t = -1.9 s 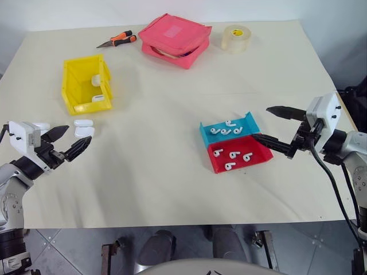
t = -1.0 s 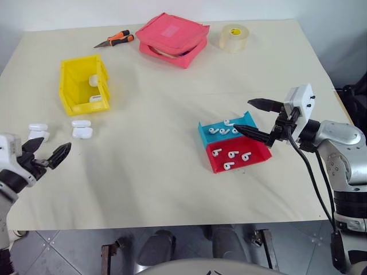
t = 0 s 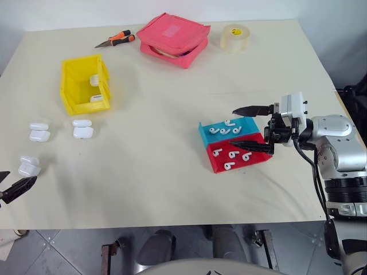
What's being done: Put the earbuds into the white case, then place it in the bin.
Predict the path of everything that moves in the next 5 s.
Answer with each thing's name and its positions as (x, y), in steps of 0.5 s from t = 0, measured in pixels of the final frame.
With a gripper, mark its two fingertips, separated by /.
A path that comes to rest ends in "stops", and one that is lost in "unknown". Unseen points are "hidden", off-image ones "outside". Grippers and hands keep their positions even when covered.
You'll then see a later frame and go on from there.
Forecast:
white earbud charging case: (29, 166) (21, 174) (21, 175) (21, 176) (77, 149) (142, 117) (173, 129) (180, 140) (182, 145) (180, 149) (179, 150)
white earbud: (233, 154) (228, 153) (227, 152) (225, 151) (228, 151) (230, 152) stops
white earbud: (213, 131) (207, 130) (206, 129) (205, 129) (207, 129) (209, 129) stops
left gripper: (10, 172)/(37, 176) (5, 176)/(30, 182) (9, 178)/(31, 184) (13, 179)/(32, 186) (70, 150)/(88, 161) (139, 115)/(154, 132) (171, 122)/(182, 145) (179, 132)/(189, 157) (181, 137)/(191, 161) (179, 141)/(190, 164) (178, 143)/(189, 166)
right gripper: (232, 112)/(229, 143) (233, 115)/(229, 146) (234, 116)/(229, 146) (235, 116)/(229, 147) (244, 115)/(234, 144) (255, 113)/(240, 141) (269, 124)/(252, 149) (264, 136)/(253, 158) (252, 142)/(242, 162) (242, 145)/(233, 161) (237, 145)/(229, 160)

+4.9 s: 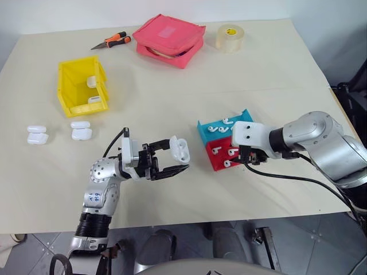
white earbud charging case: (179, 150) (179, 151) (179, 150) (179, 150) (178, 151) (181, 146) (186, 141) (187, 137) (185, 133) (189, 134) (192, 134)
white earbud: (232, 152) (232, 152) (232, 152) (233, 151) (233, 147) (230, 134) (209, 118) (189, 113) (186, 119) (191, 123) (196, 126)
left gripper: (178, 143)/(189, 166) (178, 143)/(189, 166) (178, 142)/(189, 165) (178, 142)/(189, 165) (177, 143)/(188, 166) (180, 139)/(190, 162) (185, 134)/(194, 157) (186, 129)/(195, 153) (185, 125)/(195, 149) (188, 127)/(197, 150) (191, 127)/(198, 151)
right gripper: (237, 145)/(229, 160) (236, 146)/(231, 156) (235, 147)/(231, 156) (233, 148)/(231, 154) (232, 144)/(231, 149) (229, 131)/(227, 138) (208, 113)/(204, 122) (188, 107)/(183, 116) (185, 113)/(181, 122) (191, 118)/(187, 127) (196, 121)/(192, 130)

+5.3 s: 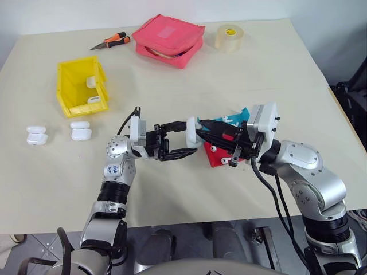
white earbud charging case: (194, 132) (191, 132) (193, 132) (191, 131) (188, 132) (189, 131) (184, 134) (176, 135) (173, 132) (170, 129) (166, 131)
white earbud: (198, 126) (194, 124) (196, 125) (194, 124) (191, 124) (192, 124) (186, 127) (179, 128) (176, 125) (172, 123) (168, 124)
left gripper: (193, 125)/(197, 150) (189, 125)/(197, 148) (191, 126)/(200, 148) (190, 125)/(200, 146) (187, 125)/(199, 147) (188, 125)/(202, 146) (183, 127)/(195, 149) (176, 128)/(186, 149) (172, 125)/(184, 146) (169, 122)/(181, 143) (164, 124)/(178, 144)
right gripper: (199, 121)/(195, 131) (194, 119)/(190, 128) (196, 120)/(192, 129) (194, 118)/(189, 130) (190, 115)/(183, 138) (202, 105)/(194, 128) (229, 106)/(217, 127) (254, 127)/(241, 147) (272, 129)/(255, 151) (289, 131)/(269, 156) (261, 115)/(247, 139)

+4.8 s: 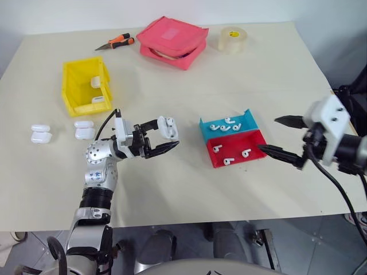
white earbud charging case: (168, 129) (165, 135) (166, 138) (163, 137) (160, 136) (158, 136) (158, 137) (166, 137) (179, 134) (185, 132) (186, 131)
white earbud: (170, 122) (166, 127) (167, 131) (164, 130) (161, 129) (159, 129) (159, 130) (168, 131) (180, 127) hidden (189, 124)
white earbud: (214, 127) (215, 127) (211, 127) (209, 126) (207, 126) (205, 125) (205, 124) (202, 112) (183, 123) (180, 125) (185, 133)
left gripper: (166, 122)/(179, 142) (163, 128)/(177, 147) (163, 132)/(178, 150) (160, 131)/(175, 149) (157, 130)/(172, 148) (155, 130)/(170, 148) (155, 131)/(170, 149) (164, 132)/(178, 151) (178, 127)/(190, 148) (184, 124)/(195, 147) (184, 125)/(195, 147)
right gripper: (274, 120)/(257, 146) (244, 111)/(235, 131) (228, 112)/(223, 124) (221, 114)/(216, 126) (213, 116)/(209, 129) (207, 118)/(203, 130) (205, 120)/(202, 127) (201, 109)/(198, 116) (183, 118)/(179, 127) (180, 121)/(175, 129) (185, 129)/(181, 136)

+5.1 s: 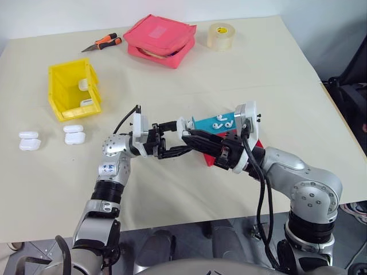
white earbud charging case: (186, 131) (183, 132) (181, 131) (182, 132) (183, 132) (183, 130) (183, 128) (181, 127) (180, 128) (178, 129) (177, 131)
white earbud: (189, 124) (187, 125) (183, 124) (185, 125) (187, 125) (187, 123) (186, 121) (184, 120) (183, 121) stops
left gripper: (185, 125)/(194, 147) (183, 126)/(193, 147) (180, 125)/(192, 147) (182, 126)/(193, 147) (183, 126)/(194, 147) (183, 123)/(193, 145) (182, 122)/(192, 143) (180, 121)/(190, 142) (179, 122)/(190, 143) (177, 122)/(188, 144) (176, 125)/(188, 146)
right gripper: (186, 131)/(182, 137) (184, 131)/(179, 137) (182, 127)/(177, 133) (184, 126)/(179, 132) (184, 128)/(180, 135) (186, 127)/(181, 134) (188, 126)/(183, 133) (186, 126)/(181, 134) (185, 126)/(180, 135) (184, 125)/(178, 134) (187, 120)/(178, 133)

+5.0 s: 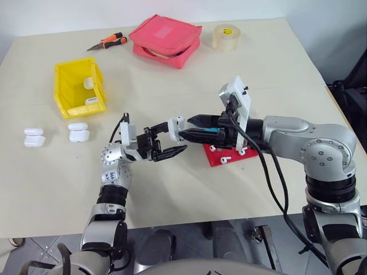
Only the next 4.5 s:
white earbud charging case: (177, 131) (178, 131) (175, 131) (175, 133) (176, 133) (177, 134) (177, 134) (175, 133) (182, 132) (186, 131)
left gripper: (176, 125)/(188, 146) (177, 125)/(188, 147) (174, 125)/(185, 147) (174, 127)/(185, 150) (175, 128)/(185, 150) (176, 128)/(186, 150) (176, 127)/(186, 149) (175, 127)/(185, 149) (181, 125)/(186, 147) (183, 122)/(190, 145)
right gripper: (187, 120)/(178, 133) (193, 117)/(181, 135) (200, 109)/(187, 126) (201, 99)/(186, 113) (195, 101)/(180, 116) (191, 101)/(178, 117) (194, 105)/(181, 121) (206, 104)/(192, 120) (201, 104)/(199, 107) (170, 123)/(168, 126)

